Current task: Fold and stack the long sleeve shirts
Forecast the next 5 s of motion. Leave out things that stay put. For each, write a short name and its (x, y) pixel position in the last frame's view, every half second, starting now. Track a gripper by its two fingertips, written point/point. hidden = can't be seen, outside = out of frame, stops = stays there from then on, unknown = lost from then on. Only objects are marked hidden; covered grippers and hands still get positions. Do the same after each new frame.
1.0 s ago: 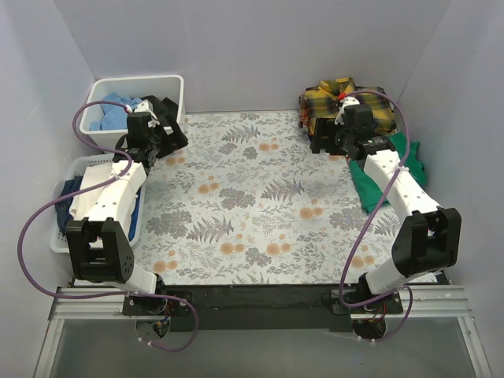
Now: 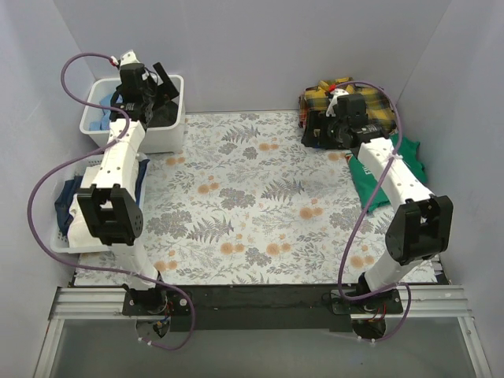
light blue long sleeve shirt: (116, 115) (116, 115) (116, 115) (116, 115) (115, 114) (118, 102) (155, 83) (202, 83) (253, 159) (243, 184) (236, 194)
robot's left gripper: (149, 103)/(174, 88) (126, 108)/(144, 89) (108, 111)/(127, 93) (114, 125)/(132, 110) (122, 120)/(124, 119) (124, 109)/(126, 107) (134, 59)/(136, 58) (169, 47)/(173, 46) (247, 113)/(250, 113) (249, 172)/(252, 171) (206, 175)/(228, 168)
robot's right gripper: (302, 141)/(326, 140) (271, 158)/(292, 153) (270, 160)/(291, 155) (270, 165)/(291, 161) (272, 164)/(293, 160) (273, 163)/(295, 159) (284, 152)/(307, 148) (311, 143)/(336, 143) (327, 143)/(353, 145) (329, 148)/(356, 150) (313, 161)/(338, 161)

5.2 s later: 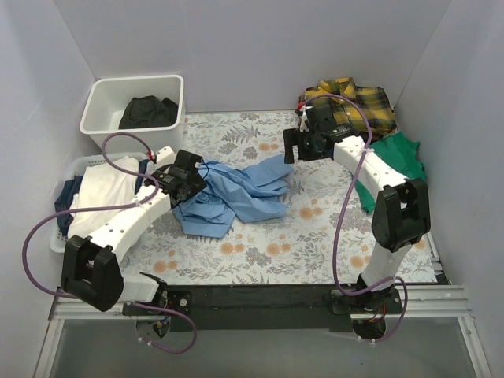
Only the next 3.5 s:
light blue long sleeve shirt: (234, 195) (232, 196) (234, 196) (244, 192) (254, 187) (257, 187) (260, 180) (221, 157)
robot's left gripper: (179, 197)/(197, 186) (171, 192)/(191, 177) (169, 197)/(189, 182) (175, 205)/(193, 192) (177, 203)/(194, 191) (190, 196)/(195, 193) (185, 158)/(187, 157) (156, 100)/(158, 98)
robot's right gripper: (286, 161)/(308, 158) (269, 158)/(290, 154) (259, 191)/(277, 183) (288, 189)/(309, 183) (293, 188)/(313, 183) (296, 188)/(317, 184) (311, 192)/(334, 192) (314, 170)/(338, 171)

